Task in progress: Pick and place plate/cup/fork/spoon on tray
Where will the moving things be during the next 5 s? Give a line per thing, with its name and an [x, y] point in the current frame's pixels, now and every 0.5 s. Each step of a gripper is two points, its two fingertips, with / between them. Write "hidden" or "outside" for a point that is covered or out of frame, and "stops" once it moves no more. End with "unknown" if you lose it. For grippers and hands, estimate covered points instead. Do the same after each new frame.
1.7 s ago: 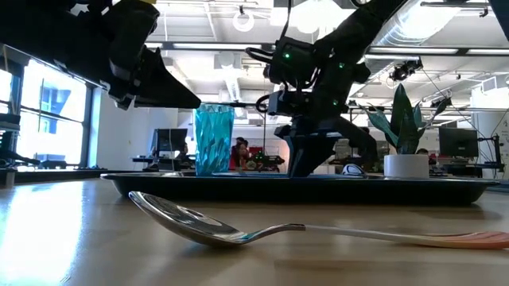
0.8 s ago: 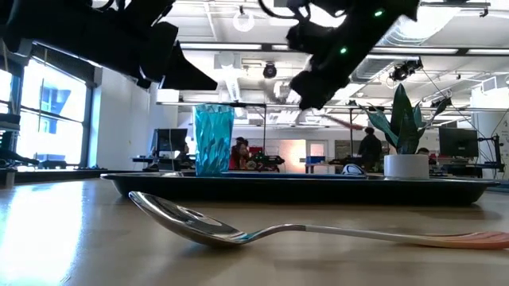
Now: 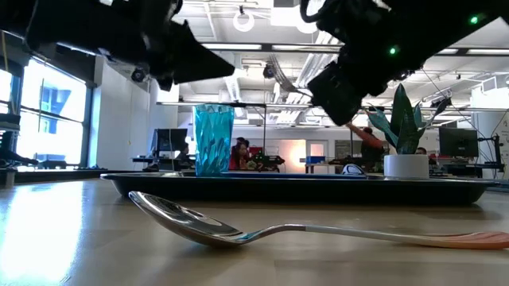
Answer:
metal fork with orange handle: [324, 104] [314, 105] [304, 106] [294, 102] [262, 86] [205, 113] [182, 122] [175, 152] [176, 168] [179, 178] [179, 180]
robot's left gripper: [233, 72]/[234, 72] [249, 71]/[256, 66] [256, 74]/[260, 71] [257, 68]/[257, 68] [225, 51]/[225, 51] [188, 72]/[188, 72] [179, 82]/[179, 82] [179, 142]/[179, 142] [182, 154]/[182, 153] [173, 137]/[174, 135] [177, 87]/[177, 81]
robot's right gripper: [313, 101]/[313, 101] [296, 100]/[296, 100] [293, 94]/[293, 94] [282, 101]/[284, 99] [273, 85]/[285, 76] [239, 63]/[253, 62] [222, 38]/[235, 42] [229, 49]/[241, 51] [230, 50]/[241, 52] [245, 87]/[246, 99] [393, 192]/[351, 191]

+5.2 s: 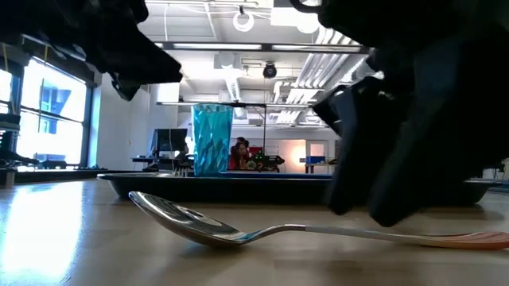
metal spoon with orange handle: [314, 227] [314, 227] [293, 203] [298, 69] [297, 50] [296, 52] [291, 56] [270, 82] [238, 123] [205, 163] hidden
robot's left gripper: [181, 77]/[179, 70] [188, 137]/[189, 134] [186, 109]/[186, 105] [182, 71]/[185, 67] [241, 21]/[248, 9] [257, 31]/[263, 23] [263, 35]/[263, 35] [228, 41]/[228, 41] [200, 118]/[200, 118] [197, 159]/[198, 159] [195, 163]/[198, 161]
robot's right gripper: [371, 215]/[332, 208] [360, 275]/[337, 264] [307, 201]/[306, 200] [296, 47]/[296, 47] [296, 57]/[296, 57] [300, 53]/[300, 52] [298, 54]/[299, 54] [277, 69]/[285, 64] [266, 76]/[275, 72] [267, 81]/[276, 76] [267, 84]/[274, 80]

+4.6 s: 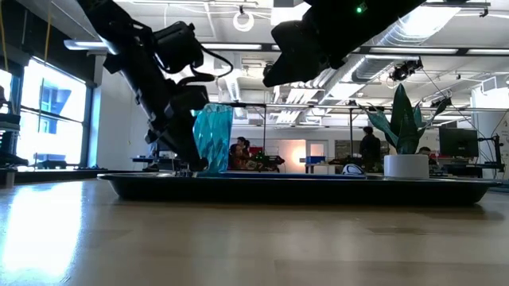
robot's left gripper: [196, 162]/[197, 162] [198, 158]/[201, 157] [203, 78]/[205, 77] [170, 19]/[170, 18] [140, 35]/[140, 35] [126, 25]/[126, 25] [130, 9]/[130, 9] [134, 31]/[134, 31] [133, 46]/[133, 46] [122, 41]/[122, 41] [111, 33]/[111, 33]
robot's right gripper: [267, 81]/[275, 77] [267, 85]/[275, 81] [242, 101]/[246, 103] [300, 7]/[299, 11] [381, 4]/[380, 4] [399, 34]/[399, 34] [388, 41]/[388, 41] [396, 46]/[396, 46] [404, 19]/[404, 19] [402, 38]/[402, 38] [400, 62]/[400, 62]

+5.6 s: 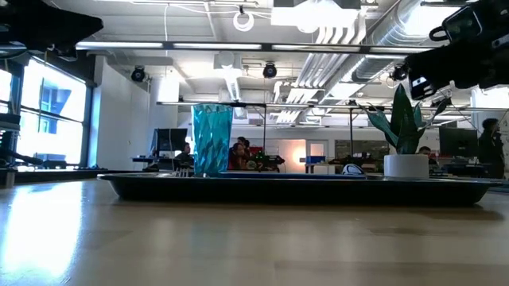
robot's left gripper: [101, 21]/[101, 21] [106, 31]/[106, 31] [97, 49]/[97, 49] outside outside [113, 19]/[113, 19] outside [123, 18]/[123, 18] [128, 53]/[128, 53] [128, 60]/[128, 60] [128, 60]/[128, 60]
robot's right gripper: [407, 62]/[407, 62] [415, 49]/[415, 49] [413, 53]/[413, 53] [412, 58]/[412, 58] stops

